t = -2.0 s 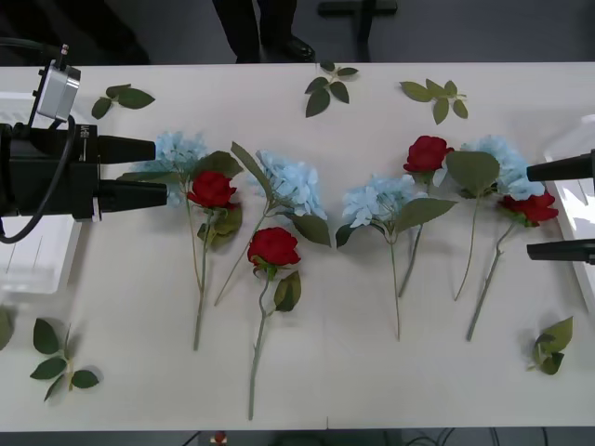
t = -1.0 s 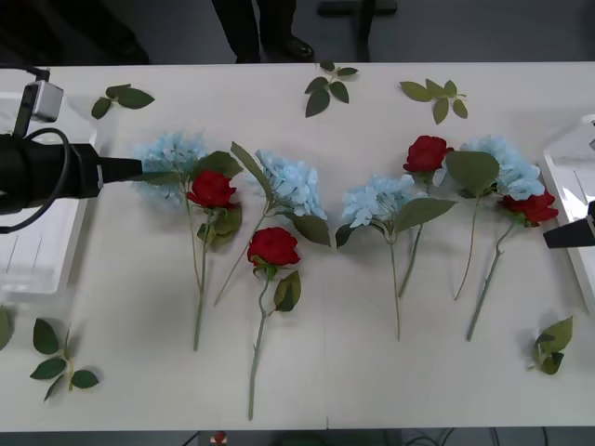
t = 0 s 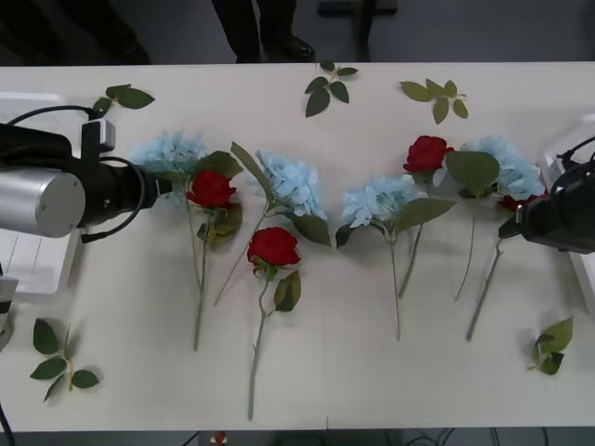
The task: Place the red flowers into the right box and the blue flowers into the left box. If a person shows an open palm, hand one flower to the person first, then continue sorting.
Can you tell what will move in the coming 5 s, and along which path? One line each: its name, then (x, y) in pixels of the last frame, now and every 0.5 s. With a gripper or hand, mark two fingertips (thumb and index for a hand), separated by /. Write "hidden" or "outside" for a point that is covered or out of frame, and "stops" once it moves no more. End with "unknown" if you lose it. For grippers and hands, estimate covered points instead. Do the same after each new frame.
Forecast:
blue hydrangea: (181, 200) (181, 200) (183, 203) (169, 196) (152, 186) (58, 107) hidden hidden hidden (5, 190) (5, 190)
red rose: (210, 251) (211, 252) (213, 263) stops
red rose: (510, 253) (510, 253) (509, 253) (507, 253) (505, 254) (589, 178) hidden hidden hidden hidden hidden
robot's left gripper: (167, 185)/(119, 195) (201, 178)/(155, 184) (203, 198)/(157, 200) (183, 212)/(163, 213) (156, 194)/(156, 194) (58, 124)/(58, 124) outside outside outside outside (26, 155)/outside
robot's right gripper: (504, 234)/(556, 246) (479, 247)/(528, 260) (468, 252)/(515, 266) (481, 255)/(500, 260) (494, 256)/(495, 256) (584, 189)/(584, 189) outside outside outside outside (499, 217)/(543, 209)

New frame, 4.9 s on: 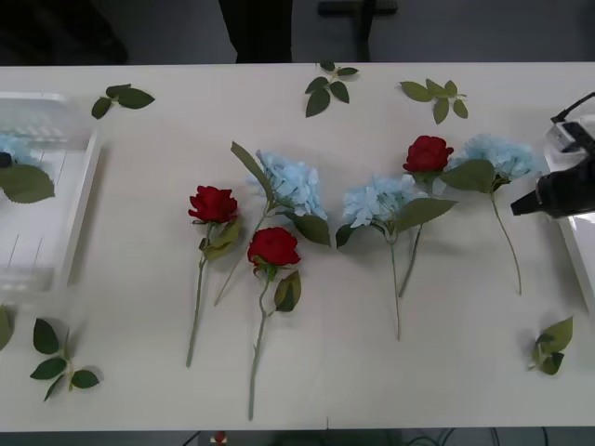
blue hydrangea: (491, 202) (491, 202) (490, 202) (515, 190) (473, 124) (455, 60) (454, 23) hidden hidden hidden hidden
human hand: outside outside outside outside (241, 52)/(283, 86) (246, 79)/(288, 111) (279, 91)/(313, 121) (346, 56)/(363, 84) (387, 35)/(393, 61) outside outside
robot's left gripper: (5, 160)/outside (136, 182)/(89, 189) (229, 215)/(181, 213) (216, 236)/(169, 232) (218, 230)/(186, 226) (202, 227)/(202, 227) stops
robot's right gripper: (516, 209)/(560, 202) (474, 228)/(518, 223) (479, 233)/(503, 229) (510, 218)/(510, 218) (488, 153)/(488, 153) (424, 124)/(424, 124) (419, 3)/(419, 3) outside outside (348, 9)/outside (346, 11)/outside

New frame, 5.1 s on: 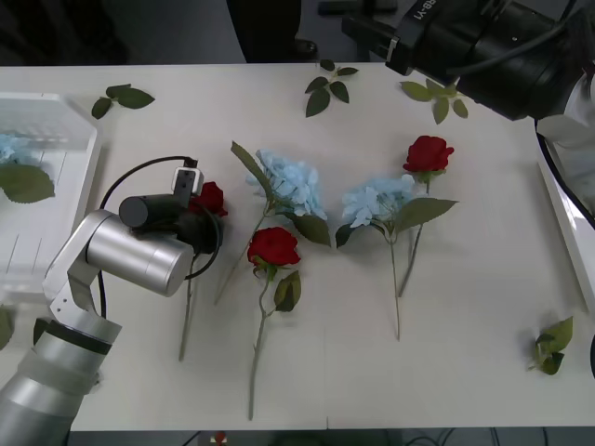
red rose: (199, 261) (193, 257) (196, 240) (233, 170) (276, 114) (334, 115) (350, 110) (366, 102) stops
robot's left gripper: (203, 225)/(203, 225) (203, 225)/(203, 225) (190, 210)/(189, 210) (215, 141)/(214, 141) (291, 62)/(291, 62) (343, 65)/(342, 65) (360, 53)/(359, 53) (372, 46)/(372, 46) (372, 46)/(372, 46) (372, 46)/(372, 46) (346, 73)/(321, 84)
robot's right gripper: (346, 12)/outside (390, 73)/(418, 26) (447, 145)/(481, 142) (472, 171)/(522, 177) (446, 150)/(494, 152) (456, 131)/(480, 105) (432, 173)/(443, 149) (365, 183)/(378, 164) (338, 187)/(351, 174) (338, 180)/(339, 180) (337, 179)/(338, 179)

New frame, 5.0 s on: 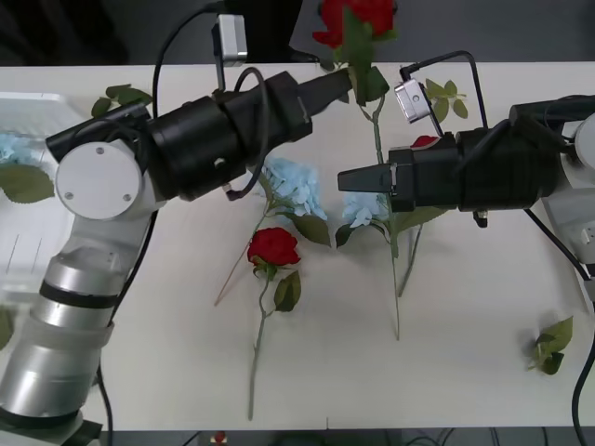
blue hydrangea: (275, 213) (275, 213) (275, 213) (272, 212) (266, 210) (261, 209) hidden hidden hidden hidden hidden
robot's left gripper: (346, 73)/(321, 84) (233, 169)/(197, 159) (205, 186)/(163, 171) (267, 206)/(228, 183) (280, 231)/(243, 205) (255, 225)/(244, 217) (239, 199)/(239, 199) (90, 138)/(89, 137) outside outside outside
robot's right gripper: (337, 179)/(338, 179) (401, 165)/(401, 164) outside outside outside outside (552, 189)/outside (453, 192)/(500, 209) (418, 206)/(466, 220) (411, 214)/(458, 225) (427, 216)/(440, 219)

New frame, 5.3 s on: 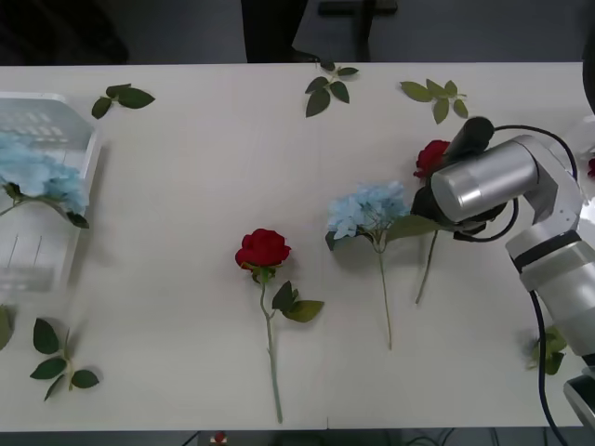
red rose: (437, 212) (488, 188) hidden hidden (458, 23) (402, 14) (397, 14) (390, 12) hidden hidden hidden
human hand: outside outside (275, 158)/(303, 184) (276, 166)/(303, 192) (328, 110)/(348, 140) (400, 33)/(411, 67) (398, 37)/(410, 67) (394, 40)/(407, 66) outside outside outside
robot's left gripper: outside (106, 161)/(52, 168) (179, 178)/(127, 179) (179, 178)/(127, 179) (179, 178)/(126, 179) (171, 174)/(118, 176) (171, 174)/(118, 176) (170, 174)/(117, 176) (170, 174)/(117, 176) (193, 184)/(142, 190) (263, 238)/(211, 232)
robot's right gripper: (437, 220)/(437, 220) (576, 161)/(576, 162) outside (593, 25)/(593, 24) outside outside outside outside (396, 30)/(446, 1) (462, 137)/(487, 125) (434, 229)/(475, 217)

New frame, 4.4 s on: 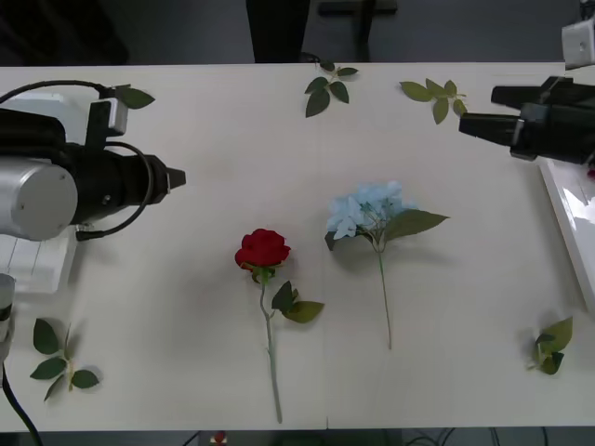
red rose: (274, 313) (272, 318) (270, 323) (267, 326) (264, 326) (261, 326) (245, 295) (247, 218) (281, 164) (323, 139) (340, 130)
blue hydrangea: (382, 250) (382, 250) (382, 250) (380, 249) (375, 248) (370, 246) (412, 224) (430, 216) stops
robot's left gripper: (179, 177)/(127, 181) (249, 228)/(197, 224) (292, 260)/(243, 249) (286, 289)/(238, 279) (278, 302)/(237, 291) (255, 293)/(254, 292) (243, 265)/(242, 265) (238, 180)/(238, 180) (283, 124)/(282, 124) (329, 102)/(328, 102) (346, 93)/(345, 93)
robot's right gripper: (463, 118)/(491, 94) (440, 208)/(479, 200) (403, 269)/(450, 256) (368, 283)/(415, 269) (364, 283)/(382, 277) (375, 278)/(375, 278) (429, 239)/(431, 239) (412, 229)/(458, 228) (422, 189)/(469, 179) (410, 193)/(437, 176) (375, 230)/(401, 208)

